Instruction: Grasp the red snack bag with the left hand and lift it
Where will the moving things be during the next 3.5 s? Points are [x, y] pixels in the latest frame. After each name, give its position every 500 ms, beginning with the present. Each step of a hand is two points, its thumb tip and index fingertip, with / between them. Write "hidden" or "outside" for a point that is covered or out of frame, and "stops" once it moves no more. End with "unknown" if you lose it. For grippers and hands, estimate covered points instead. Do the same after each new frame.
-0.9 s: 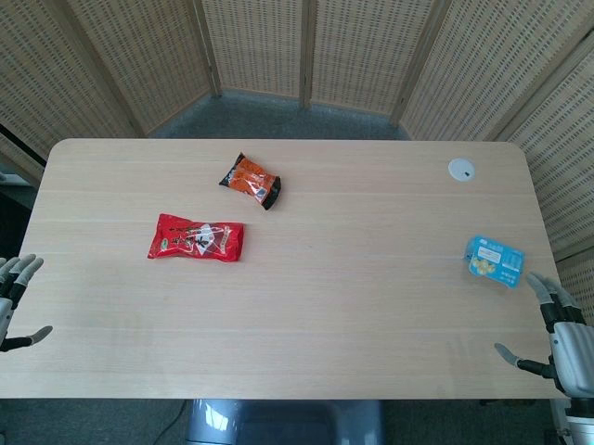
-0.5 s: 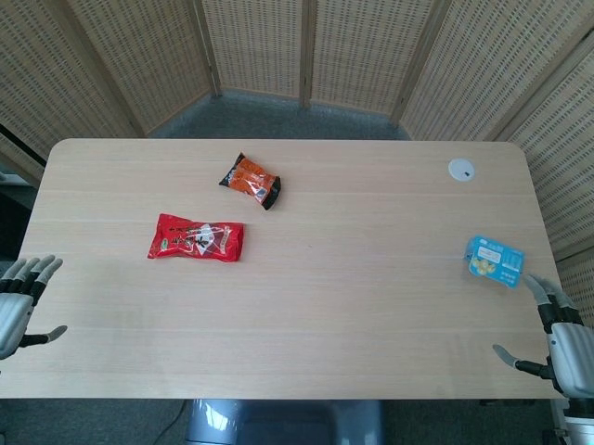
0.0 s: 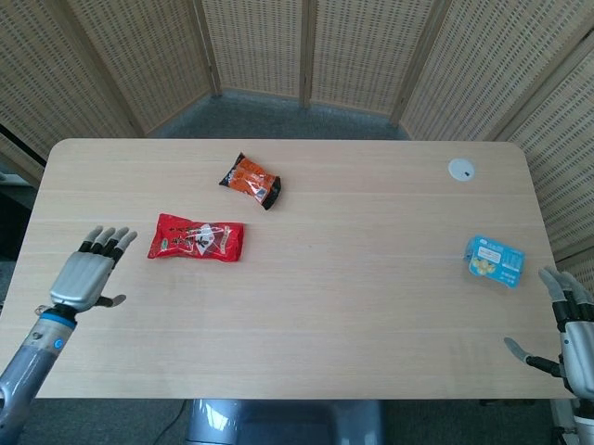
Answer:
red snack bag: [197, 239] [197, 239] [197, 239] [197, 238] [195, 238] [197, 243] [202, 232] [207, 207]
left hand: [124, 297]/[135, 234] [187, 272]/[200, 215] [197, 266]/[206, 211] [199, 259]/[209, 209] [200, 254]/[208, 215] [202, 251]/[209, 232] [206, 238]/[212, 224] [213, 214]/[218, 199]

